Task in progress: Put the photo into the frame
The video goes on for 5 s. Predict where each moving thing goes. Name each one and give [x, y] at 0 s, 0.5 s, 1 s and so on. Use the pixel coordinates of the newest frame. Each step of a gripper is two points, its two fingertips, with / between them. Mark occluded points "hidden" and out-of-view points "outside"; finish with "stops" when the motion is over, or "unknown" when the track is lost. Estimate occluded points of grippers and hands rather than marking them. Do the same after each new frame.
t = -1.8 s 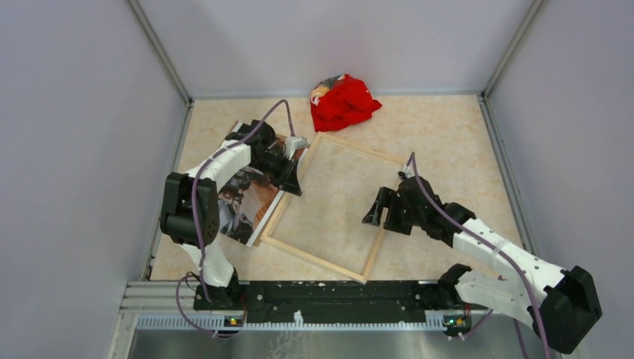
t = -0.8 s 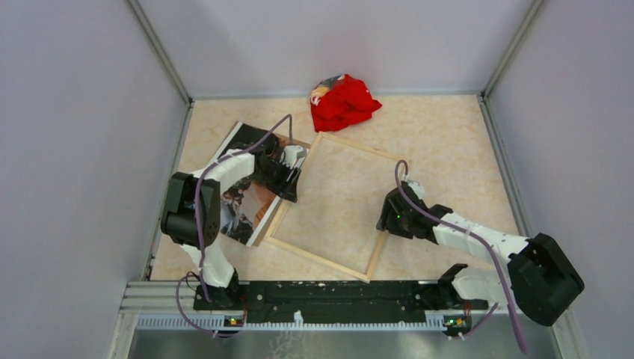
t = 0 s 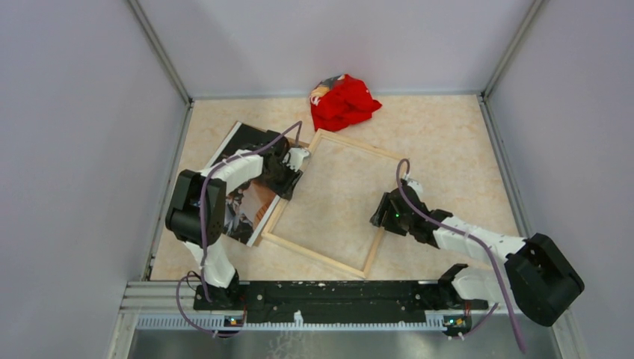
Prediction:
wooden picture frame: [338, 201] [338, 212] [343, 207] [356, 199] [375, 204] [386, 206] [390, 204] [394, 203] [405, 200] [427, 198] [452, 198]
robot's left gripper: [284, 194]/[291, 199] [289, 192]/[289, 192] [295, 180]/[295, 180] [311, 168]/[311, 168] [329, 186]/[329, 186] [338, 194]/[338, 194] [342, 198]/[342, 198] [343, 198]/[343, 198] [339, 196]/[349, 196] [303, 183]/[314, 185] [278, 185]/[289, 190]
robot's right gripper: [372, 219]/[386, 224] [380, 218]/[396, 226] [394, 213]/[409, 223] [403, 206]/[420, 218] [404, 184]/[422, 195] [355, 171]/[372, 179] [348, 168]/[361, 173] [352, 170]/[359, 172] [356, 170]/[362, 171] [380, 175]/[385, 175] [402, 177]/[406, 177]

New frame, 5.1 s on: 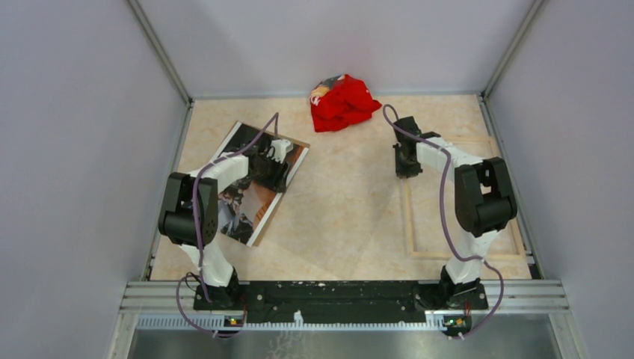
printed photo: [243, 181] [237, 180] [237, 179] [237, 179] [237, 179] [236, 179] [235, 179] [233, 179] [239, 179] [250, 181] [259, 181]
brown backing board: [245, 181] [245, 181] [245, 181] [245, 181] [245, 181] [245, 181] [244, 181] [242, 181] [248, 182] [258, 183] [266, 183]
clear plastic sheet: [338, 205] [338, 205] [338, 205] [338, 205] [338, 205] [336, 205] [328, 204] [316, 201] [317, 203] [326, 206] [335, 210]
robot's left gripper: [274, 185]/[285, 191] [262, 180]/[273, 185] [279, 175]/[291, 181] [287, 176]/[298, 182] [286, 167]/[297, 173] [289, 163]/[299, 170] [287, 164]/[295, 170] [292, 166]/[299, 171] [302, 171]/[309, 177] [318, 173]/[324, 178] [322, 174]/[328, 180]
robot's right gripper: [403, 177]/[406, 177] [396, 172]/[410, 173] [378, 192]/[397, 198] [373, 202]/[390, 212] [371, 197]/[387, 209] [370, 196]/[384, 208] [360, 189]/[372, 203] [356, 189]/[364, 204] [355, 189]/[362, 205] [367, 181]/[375, 196] [372, 188]/[383, 202]

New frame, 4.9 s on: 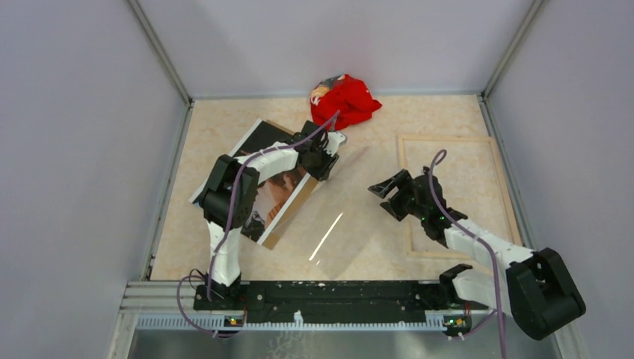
wooden picture frame: [457, 197] [457, 197] [457, 197] [457, 197] [457, 197] [466, 198] [481, 198] stops
clear plastic sheet: [335, 209] [340, 211] [340, 211] [340, 211] [340, 211] [340, 211] [340, 210] [340, 203] [341, 187] [345, 192] [344, 194]
robot's left gripper: [321, 174]/[328, 179] [322, 174]/[328, 180] [322, 174]/[328, 180] [323, 176]/[329, 181] [323, 176]/[329, 181] [315, 170]/[330, 183] [277, 109]/[299, 122] [265, 105]/[284, 128] [286, 155]/[290, 185] [298, 183]/[295, 205] [299, 196]/[299, 198]
robot's right gripper: [371, 187]/[381, 202] [359, 223]/[380, 228] [317, 253]/[342, 237] [297, 266]/[314, 245] [308, 260]/[316, 247] [315, 245]/[315, 245] [314, 210]/[314, 210] [359, 163]/[359, 163] [350, 167]/[350, 167] [356, 177]/[356, 177] [371, 170]/[371, 170]

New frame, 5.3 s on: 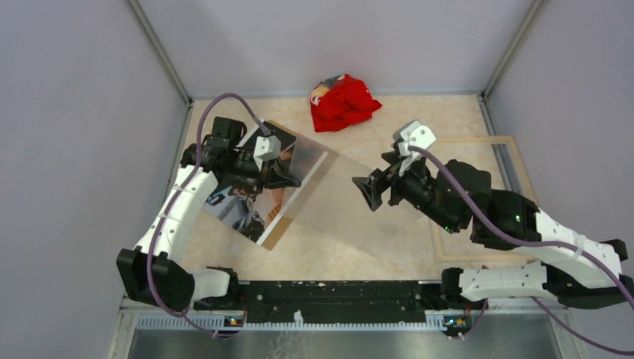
wooden picture frame: [481, 198] [481, 198] [481, 198] [481, 198] [473, 199] [435, 200] [387, 205] [373, 206] stops
clear plastic sheet: [335, 190] [332, 129] [315, 104] [318, 101] [321, 101] [319, 99] [321, 101] [318, 102] [318, 109] [324, 118] [329, 121]
robot's left gripper: [301, 184]/[301, 184] [281, 126]/[281, 126] [258, 102]/[258, 102] [258, 103]/[258, 103] [258, 103]/[258, 103] [258, 102]/[258, 102] [256, 103]/[256, 103] [257, 104]/[257, 104] [267, 112]/[267, 112] [275, 120]/[275, 120] [280, 122]/[280, 122]
robot's right gripper: [355, 175]/[382, 154] [406, 111]/[444, 115] [414, 172]/[444, 180] [410, 203]/[437, 210] [410, 204]/[431, 210] [368, 197]/[382, 202] [323, 199]/[338, 204] [305, 209]/[325, 211] [351, 168]/[373, 164] [374, 167]/[393, 158] [368, 151]/[379, 139]

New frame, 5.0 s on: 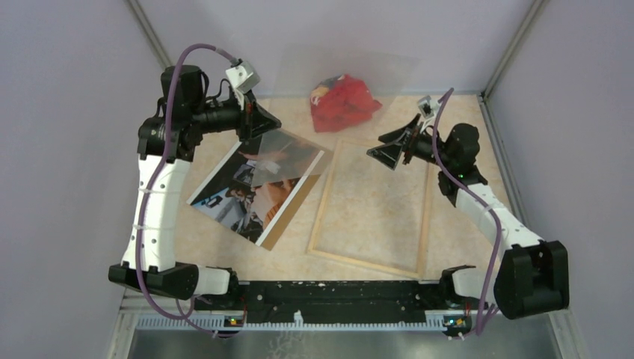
clear plastic sheet: [329, 121] [329, 125] [331, 125] [345, 151] [360, 178] [373, 200] stops
robot's left gripper: [280, 122]/[280, 122] [280, 125]/[280, 125] [280, 124]/[280, 124] [272, 114]/[276, 118] [259, 127]/[280, 142] [282, 154]/[297, 170] [310, 184]/[316, 190] [317, 190]/[321, 193] [320, 195]/[324, 198] stops
robot's right gripper: [368, 149]/[378, 137] [363, 138]/[372, 128] [361, 136]/[359, 130] [365, 134]/[365, 134] [378, 142]/[378, 142] [393, 169]/[393, 169] [396, 165]/[396, 165] [391, 164]/[391, 164] [389, 172]/[389, 172] [392, 175]/[392, 175] [395, 175]/[395, 175]

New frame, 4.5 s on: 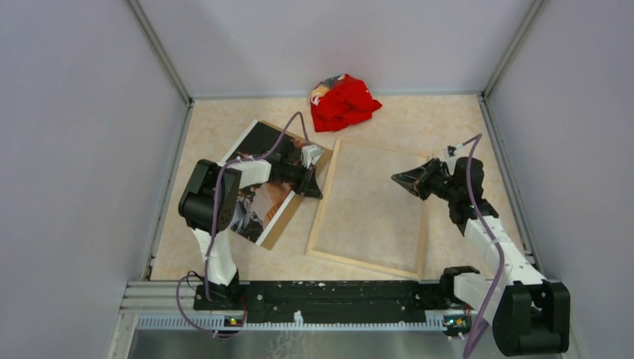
robot's right gripper: [393, 176]/[393, 176] [395, 175]/[395, 175] [398, 171]/[398, 171] [399, 170]/[399, 170] [401, 161]/[401, 161] [398, 166]/[398, 166] [395, 170]/[395, 170] [393, 172]/[393, 172] [392, 176]/[392, 176] [400, 179]/[400, 179] [404, 180]/[404, 180]

